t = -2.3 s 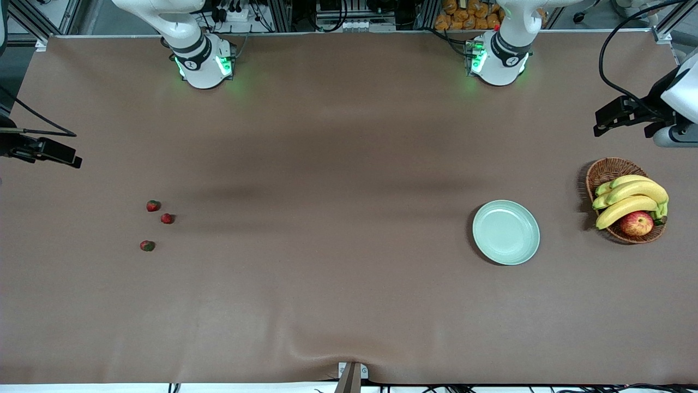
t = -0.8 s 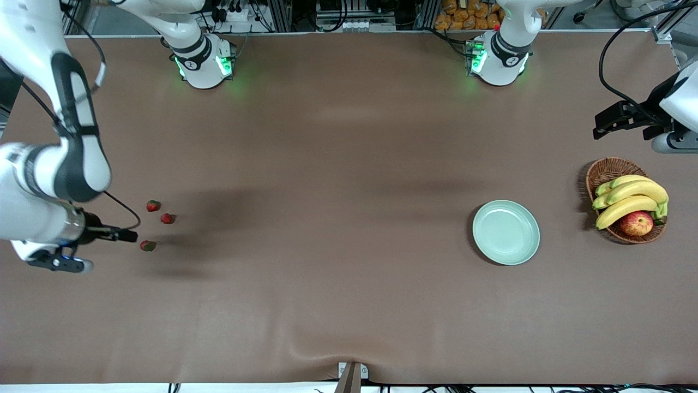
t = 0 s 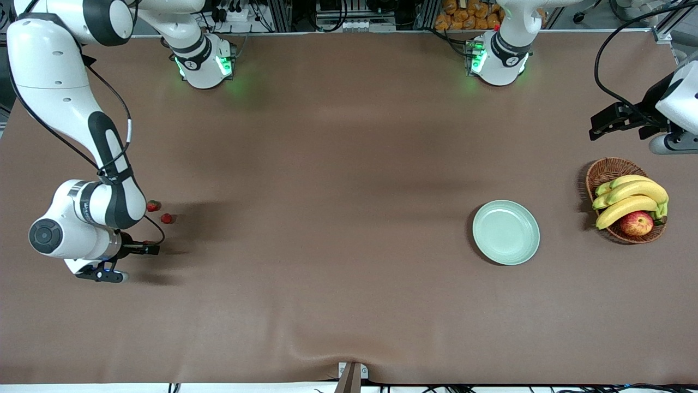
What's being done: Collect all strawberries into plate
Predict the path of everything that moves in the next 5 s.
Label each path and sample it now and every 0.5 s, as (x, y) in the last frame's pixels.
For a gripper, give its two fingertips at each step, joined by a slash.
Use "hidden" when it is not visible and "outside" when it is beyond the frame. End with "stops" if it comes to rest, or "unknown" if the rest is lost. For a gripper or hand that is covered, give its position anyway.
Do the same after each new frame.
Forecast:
red strawberry with green top: (147, 246) (147, 246) (162, 265) (287, 231) (316, 223) (340, 217) (364, 211) hidden hidden hidden hidden
robot's left gripper: (592, 137)/(638, 135) (588, 137)/(634, 136) (584, 140)/(629, 139) (579, 144)/(623, 143) (559, 168)/(598, 168) (514, 200)/(546, 200) (456, 207)/(487, 213) (373, 202)/(403, 206) (359, 209)/(384, 201) (360, 214)/(380, 201) (362, 215)/(377, 204)
robot's right gripper: (132, 247)/(156, 250) (143, 242)/(153, 243) (161, 265)/(171, 266) (282, 236)/(292, 235) (360, 205)/(369, 203) (362, 206)/(375, 203) (337, 214)/(363, 209) (242, 228)/(268, 227) (174, 221)/(200, 224) (151, 217)/(179, 221) (151, 218)/(174, 220)

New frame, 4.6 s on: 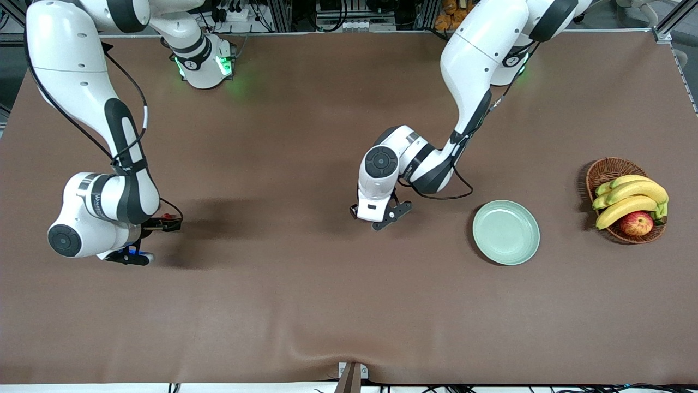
red strawberry: (167, 218) (167, 218) (167, 219) (204, 235) (295, 222) (336, 216) (354, 216) (359, 216) (359, 216) hidden hidden
robot's left gripper: (361, 215)/(380, 202) (363, 214)/(376, 205) (373, 222)/(381, 217) (448, 232)/(458, 229) (494, 232)/(505, 230) (493, 233)/(519, 230) (439, 224)/(469, 216) (393, 213)/(422, 205) (351, 213)/(377, 208) (347, 211)/(367, 208) (351, 217)/(368, 214)
robot's right gripper: (151, 218)/(178, 221) (152, 217)/(175, 218) (160, 215)/(173, 216) (185, 234)/(193, 235) (298, 217)/(306, 219) (353, 210)/(361, 211) (341, 213)/(362, 216) (241, 225)/(267, 233) (148, 224)/(176, 225) (138, 210)/(163, 211) (140, 201)/(158, 201)

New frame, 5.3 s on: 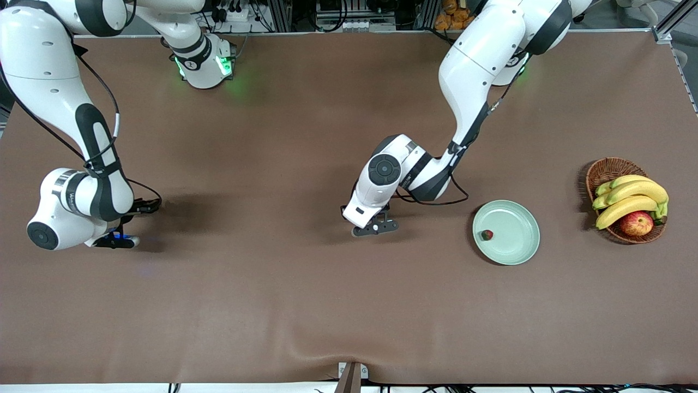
red strawberry: (154, 205) (154, 207) (194, 210) (257, 215) (295, 216) (326, 217) (357, 217) (363, 214) hidden hidden hidden
robot's left gripper: (352, 219)/(368, 216) (354, 220)/(364, 219) (402, 236)/(412, 234) (478, 238)/(489, 237) (502, 240)/(516, 239) (473, 238)/(504, 234) (418, 221)/(447, 213) (393, 223)/(419, 211) (356, 218)/(377, 206) (353, 213)/(368, 206) (355, 213)/(369, 207)
robot's right gripper: (142, 200)/(158, 201) (147, 201)/(157, 201) (152, 212)/(161, 212) (248, 213)/(257, 215) (329, 212)/(335, 215) (361, 210)/(368, 213) (364, 216)/(378, 224) (310, 230)/(329, 244) (190, 230)/(216, 242) (105, 204)/(138, 211) (43, 169)/(81, 172)

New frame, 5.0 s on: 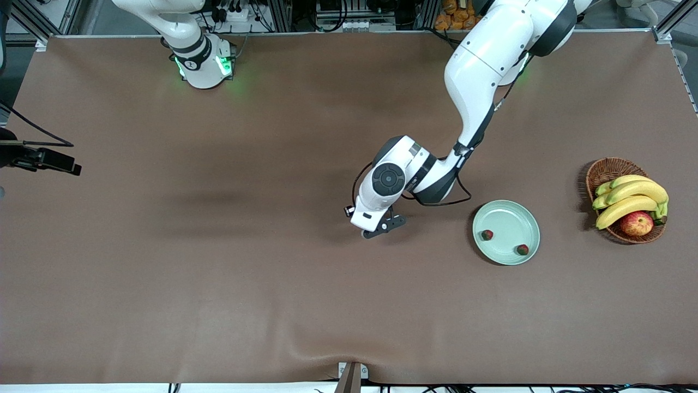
robot's left gripper: (355, 213)/(369, 207) (356, 215)/(369, 210) (356, 218)/(368, 213) (363, 226)/(373, 222) (417, 232)/(428, 230) (460, 232)/(471, 232) (501, 231)/(512, 233) (501, 233)/(528, 238) (538, 218)/(579, 224) (576, 155)/(622, 158) (582, 125)/(628, 127)
robot's right gripper: (41, 168)/(80, 171) (42, 167)/(81, 169) (44, 167)/(83, 169) (38, 153)/(79, 155) (33, 141)/(75, 143) (43, 145)/(85, 147) stops

